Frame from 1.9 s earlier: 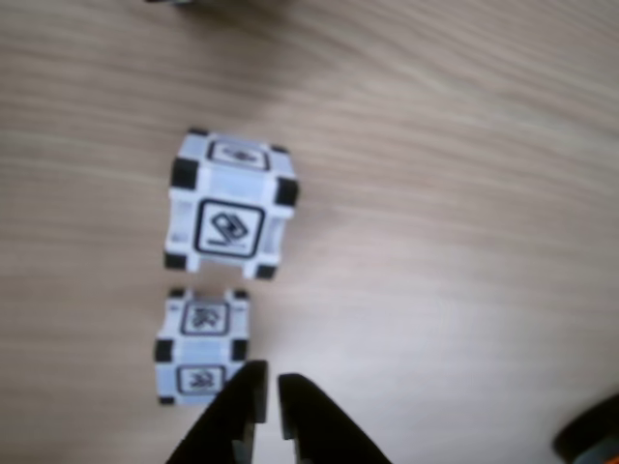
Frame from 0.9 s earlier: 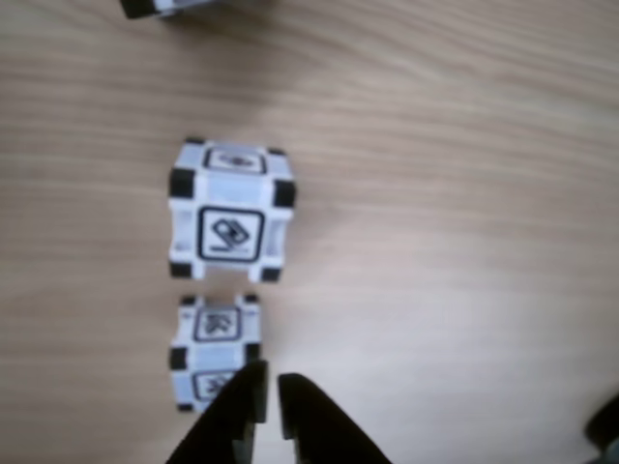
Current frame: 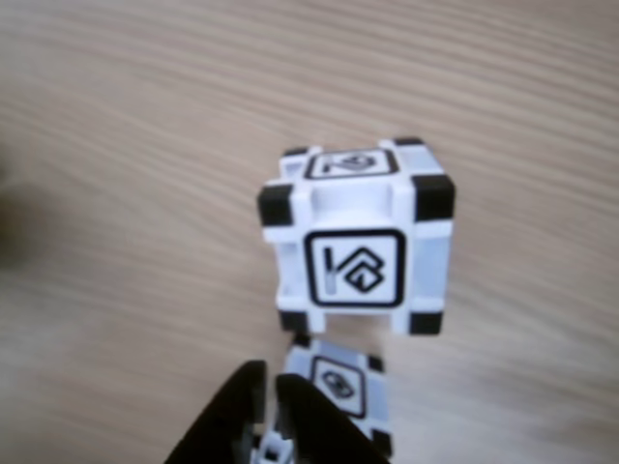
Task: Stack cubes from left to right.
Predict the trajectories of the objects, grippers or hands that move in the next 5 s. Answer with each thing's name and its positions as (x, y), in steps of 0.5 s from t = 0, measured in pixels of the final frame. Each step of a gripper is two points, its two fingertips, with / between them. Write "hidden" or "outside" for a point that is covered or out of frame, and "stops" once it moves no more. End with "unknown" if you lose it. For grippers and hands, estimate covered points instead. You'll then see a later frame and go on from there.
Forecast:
white cube with diamond symbol: (356, 237) (370, 246) (449, 294) (497, 343) (495, 375) (491, 401) (450, 396) (411, 382) stops
white cube with paperclip symbol: (327, 411) (308, 411) (336, 437) hidden hidden hidden hidden hidden hidden (271, 288) (324, 160)
white cube with figure symbol: hidden hidden hidden hidden hidden hidden hidden hidden hidden (234, 398) (298, 314)
black robot gripper: (255, 362)/(286, 376) (255, 363)/(524, 422) (254, 363)/(617, 451) (254, 364)/(617, 459) (253, 364)/(617, 459) (252, 364)/(617, 459) (251, 364)/(617, 420) (250, 364)/(532, 382) stops

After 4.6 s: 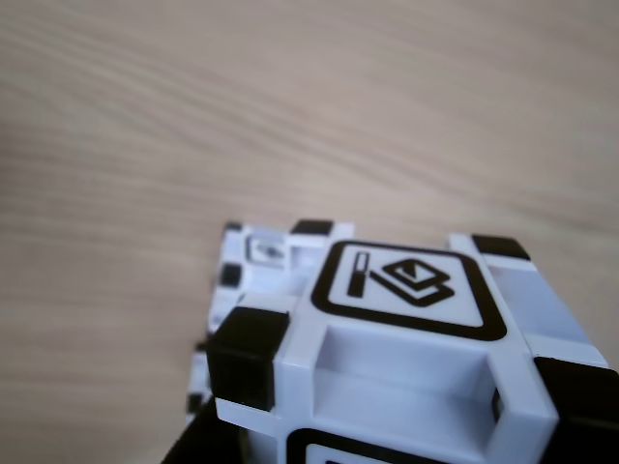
white cube with paperclip symbol: (271, 288) (333, 124) (353, 12) (343, 0) hidden (150, 0) hidden hidden (169, 0) (158, 1) (199, 5)
white cube with figure symbol: (234, 398) (314, 292) (383, 212) (388, 177) (324, 150) (329, 162) (352, 182) (367, 218) (295, 258) (304, 260) (342, 276)

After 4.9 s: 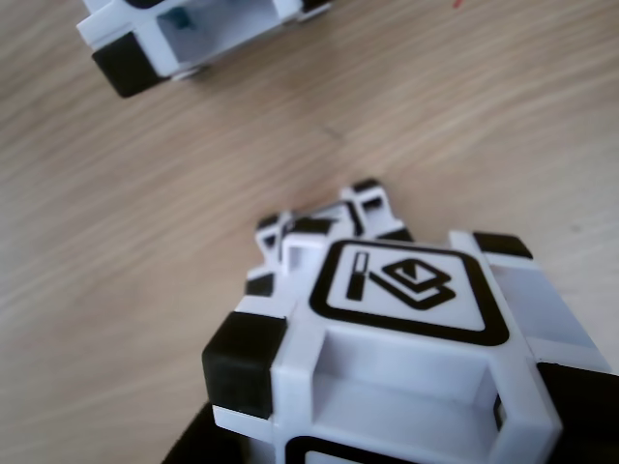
white cube with diamond symbol: (411, 385) (411, 385) (411, 385) (411, 385) (411, 385) (411, 385) (411, 385) (411, 383) (401, 384) (343, 444) (305, 462)
white cube with paperclip symbol: (189, 5) (240, 5) (292, 5) (343, 5) (326, 1) hidden hidden hidden hidden (377, 108) (366, 235)
white cube with figure symbol: (339, 276) (358, 280) (377, 285) (397, 290) (422, 264) (419, 249) (396, 242) (375, 237) (369, 241) (343, 342) (311, 408)
black robot gripper: (251, 364)/(532, 382) (251, 364)/(532, 382) (251, 364)/(532, 382) (251, 364)/(532, 382) (251, 364)/(532, 382) (251, 364)/(532, 382) (251, 364)/(532, 382) (253, 363)/(575, 396) (255, 363)/(617, 426) stops

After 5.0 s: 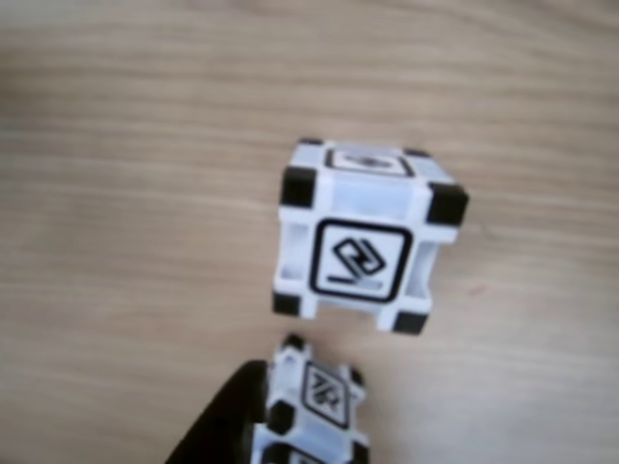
white cube with diamond symbol: (305, 462) hidden hidden hidden hidden hidden hidden hidden (280, 392) (319, 316) (381, 290)
white cube with paperclip symbol: (366, 235) (377, 277) (440, 360) (438, 399) (446, 429) (404, 423) (386, 420) stops
white cube with figure symbol: (311, 408) (309, 437) (280, 462) hidden hidden hidden hidden (271, 372) (271, 341) (307, 258) (357, 218)
black robot gripper: (255, 362)/(617, 430) (255, 362)/(617, 430) (255, 362)/(617, 425) (253, 363)/(617, 425) (253, 363)/(606, 417) (250, 363)/(539, 391) (248, 363)/(512, 380) stops

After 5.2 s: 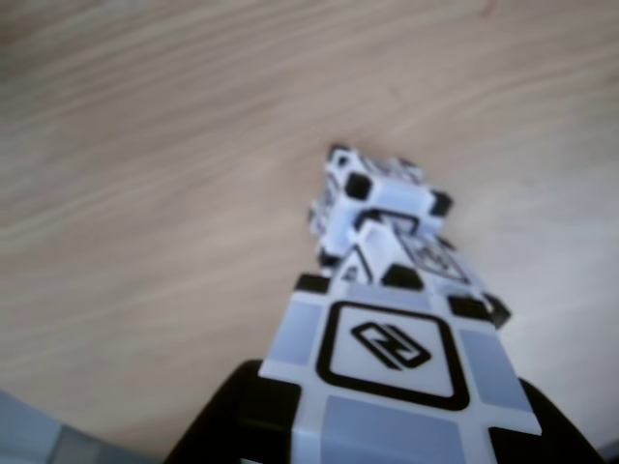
white cube with diamond symbol: (408, 295) (381, 279) (363, 268) (370, 274) (348, 266) (348, 267) (348, 271) (348, 275) (347, 280) (369, 312) (474, 404)
white cube with paperclip symbol: (390, 419) (390, 419) (390, 419) (390, 419) (390, 419) (391, 414) (396, 390) (400, 365) (402, 348) (403, 379) (437, 462)
white cube with figure symbol: (377, 213) (355, 199) (338, 190) (342, 196) (325, 186) (325, 186) (327, 189) (329, 191) (330, 195) (354, 221) (452, 300)
black robot gripper: (251, 362)/(516, 380) (251, 362)/(516, 380) (251, 362)/(516, 380) (251, 362)/(516, 380) (251, 362)/(516, 380) (252, 363)/(523, 384) (253, 363)/(557, 402) (254, 363)/(592, 420) (254, 363)/(617, 436) stops

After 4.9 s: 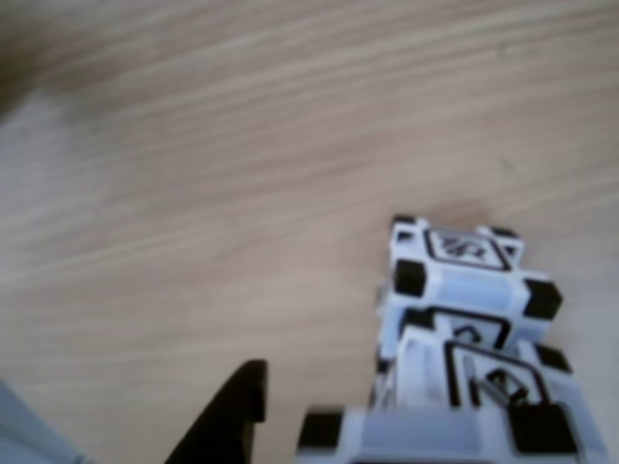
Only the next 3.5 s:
white cube with diamond symbol: (484, 406) (436, 398) (388, 390) (358, 403) (332, 405) (323, 392) stops
white cube with paperclip symbol: (445, 462) (405, 460) (364, 457) (335, 462) (313, 461) stops
white cube with figure symbol: (462, 300) (412, 300) (362, 301) (333, 318) (311, 329) (304, 321) stops
black robot gripper: (256, 362)/(617, 440) (256, 362)/(617, 438) (256, 362)/(617, 436) (256, 363)/(546, 399) (255, 363)/(285, 377) stops

